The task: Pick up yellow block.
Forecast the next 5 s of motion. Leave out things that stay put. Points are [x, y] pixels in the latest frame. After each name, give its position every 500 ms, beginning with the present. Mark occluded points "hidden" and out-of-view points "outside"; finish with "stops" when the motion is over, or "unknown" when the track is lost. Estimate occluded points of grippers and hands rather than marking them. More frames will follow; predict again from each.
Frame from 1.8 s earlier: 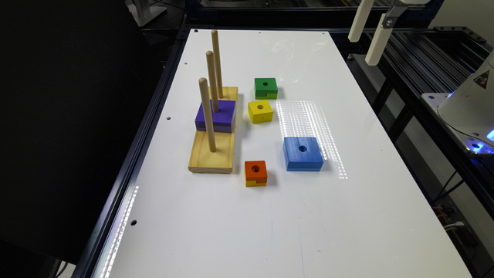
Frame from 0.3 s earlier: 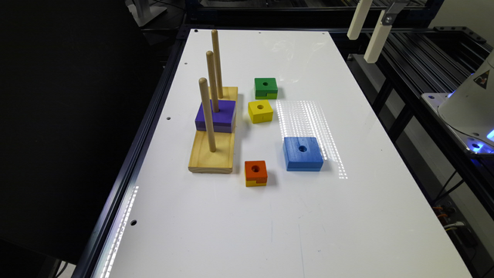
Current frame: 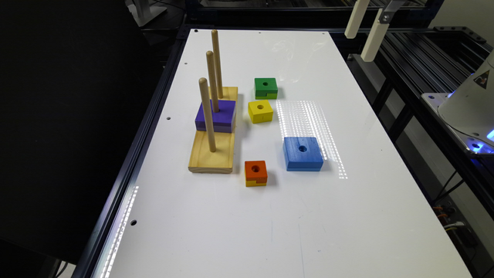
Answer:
gripper: [356, 41] [324, 42] [310, 42] [293, 37] [281, 39] [277, 53] [274, 65] [271, 76] [269, 75] [263, 73] [260, 90]

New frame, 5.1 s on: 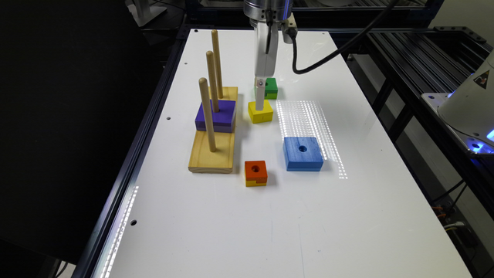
yellow block: [260, 111] [260, 111] [260, 111] [260, 111] [260, 111] [260, 111] [260, 111] [260, 112] [260, 111] [260, 105] [260, 94]
gripper: [259, 90] [259, 94] [259, 95] [260, 99] [260, 104] [261, 106] [259, 111] [259, 111] [259, 111] [259, 101] [259, 92]

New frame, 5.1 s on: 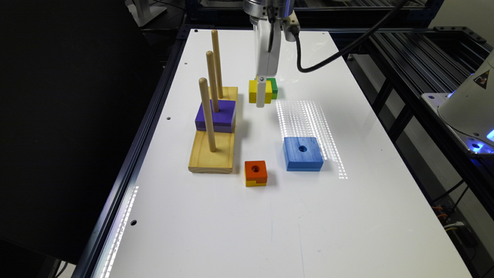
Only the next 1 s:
yellow block: [260, 92] [261, 83] [266, 70]
gripper: [259, 90] [260, 80] [264, 68]

